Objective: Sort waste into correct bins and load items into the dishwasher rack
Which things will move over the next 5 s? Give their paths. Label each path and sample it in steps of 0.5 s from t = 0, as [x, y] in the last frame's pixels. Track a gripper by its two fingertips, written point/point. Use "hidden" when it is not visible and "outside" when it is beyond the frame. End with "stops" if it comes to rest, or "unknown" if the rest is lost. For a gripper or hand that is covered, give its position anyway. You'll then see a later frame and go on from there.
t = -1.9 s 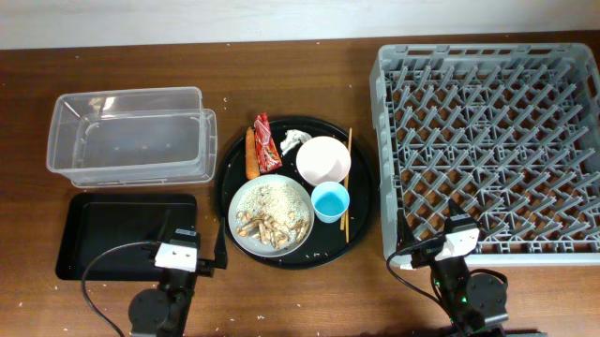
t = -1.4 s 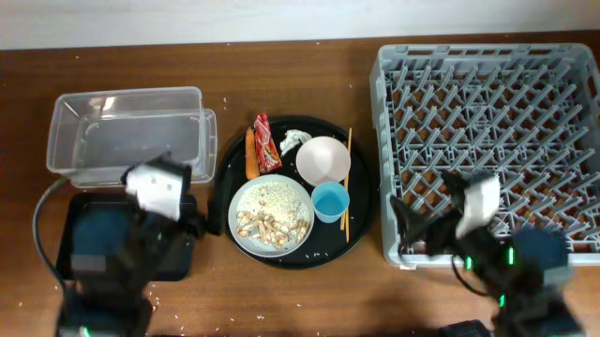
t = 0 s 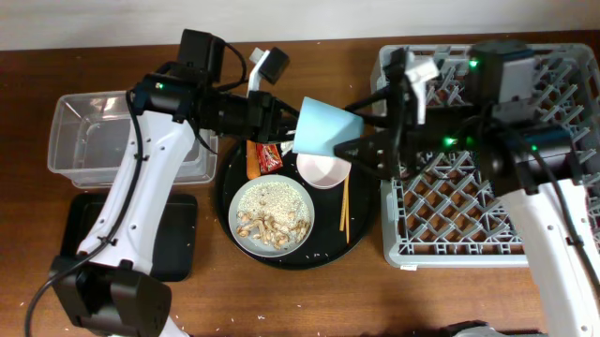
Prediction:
blue cup: [326, 128] [498, 153] [500, 204] [496, 201] hidden hidden hidden [494, 200] stops
pale pink bowl: [323, 163] [323, 163] [323, 163] [323, 163] [366, 149] [438, 127] [471, 125] [454, 138] stops
wooden chopstick: [346, 180] [346, 180] [346, 180] [346, 180] [346, 180] [346, 180] [346, 180] [356, 176] [398, 163] stops
left gripper: [307, 117]/[302, 139] [325, 128]/[319, 135] [325, 129]/[319, 136] [215, 124]/[220, 159] [165, 126]/[176, 173] [156, 134]/[168, 182] [150, 139]/[163, 187] stops
right gripper: [335, 150]/[345, 109] [491, 169]/[499, 137] [491, 182]/[523, 200] [376, 170]/[387, 166] [371, 150]/[374, 142] [439, 123]/[444, 127] [466, 114]/[476, 126] [331, 166]/[349, 166] [333, 185]/[351, 187] [334, 184]/[353, 185] [336, 183]/[354, 183]

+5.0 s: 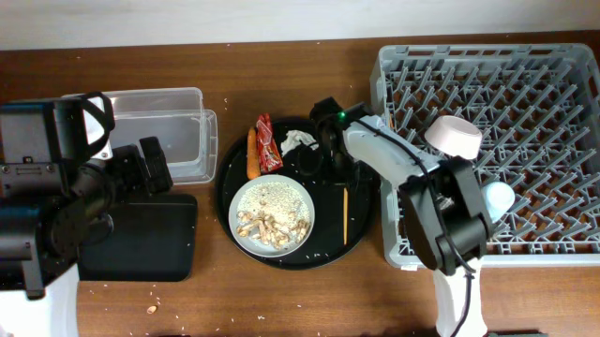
wooden chopstick: [345, 195] [385, 179] [401, 172] stops
crumpled white napkin: [299, 141] [300, 142] [300, 142] [300, 142] [300, 142] [300, 143] [274, 149] [175, 160] stops
red wrapper: [267, 145] [270, 146] [271, 146] [271, 146] [271, 146] [271, 146] [271, 146] [270, 145] [268, 138] [251, 135] [192, 142]
left gripper: [150, 139]/[163, 187] [150, 139]/[163, 187] [150, 139]/[163, 187] [150, 139]/[163, 187] [205, 119]/[212, 162] [317, 127]/[308, 149] [287, 138]/[274, 145] [208, 101]/[210, 126] [247, 117]/[239, 128] [268, 130]/[250, 133] [238, 142]/[212, 147]
right gripper: [336, 183]/[354, 183] [377, 154]/[394, 154] [440, 174]/[490, 166] [437, 200]/[496, 194] [414, 204]/[465, 201] stops

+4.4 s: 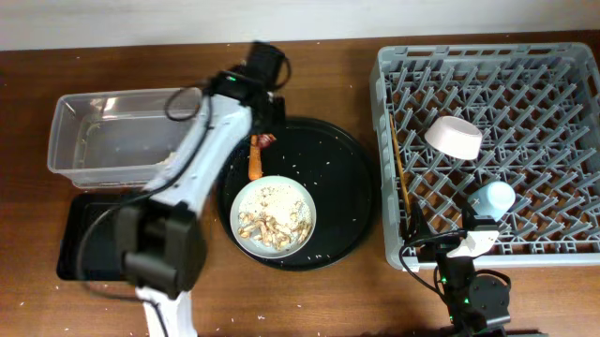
red wrapper: [265, 133] [194, 142] [186, 140] stops
orange carrot: [255, 155] [255, 155] hidden hidden [150, 249] [150, 249] [150, 249] [150, 249] hidden [168, 235] [169, 235]
grey plate: [273, 217] [273, 217] [273, 217] [273, 217] [273, 217] [275, 203] [235, 195] [165, 211] [147, 223] [200, 187] [364, 117]
rice and peanut shell scraps: [274, 219] [274, 219] [274, 219] [274, 219] [274, 219] [274, 205] [231, 198] [158, 218] [143, 242] [138, 244] [135, 242]
left gripper: [277, 129]/[262, 130] [231, 136]/[202, 143] [265, 165]/[248, 163] [287, 171]/[280, 184] [310, 177]/[311, 205] [316, 184]/[315, 202] [279, 190]/[275, 198] [213, 198]/[208, 207] [172, 207]/[171, 216] [196, 181]/[201, 186] [362, 113]/[364, 118]

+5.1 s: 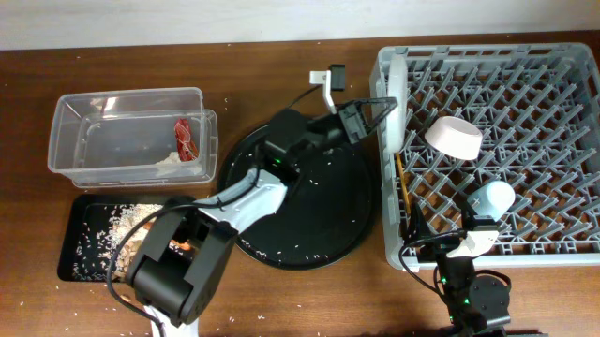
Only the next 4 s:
grey plate: [397, 103] [409, 124] [413, 132] stops
left gripper: [395, 99]/[397, 105] [320, 110]/[332, 128] [250, 145]/[276, 159] [183, 197]/[227, 197] [156, 218]/[207, 212] stops

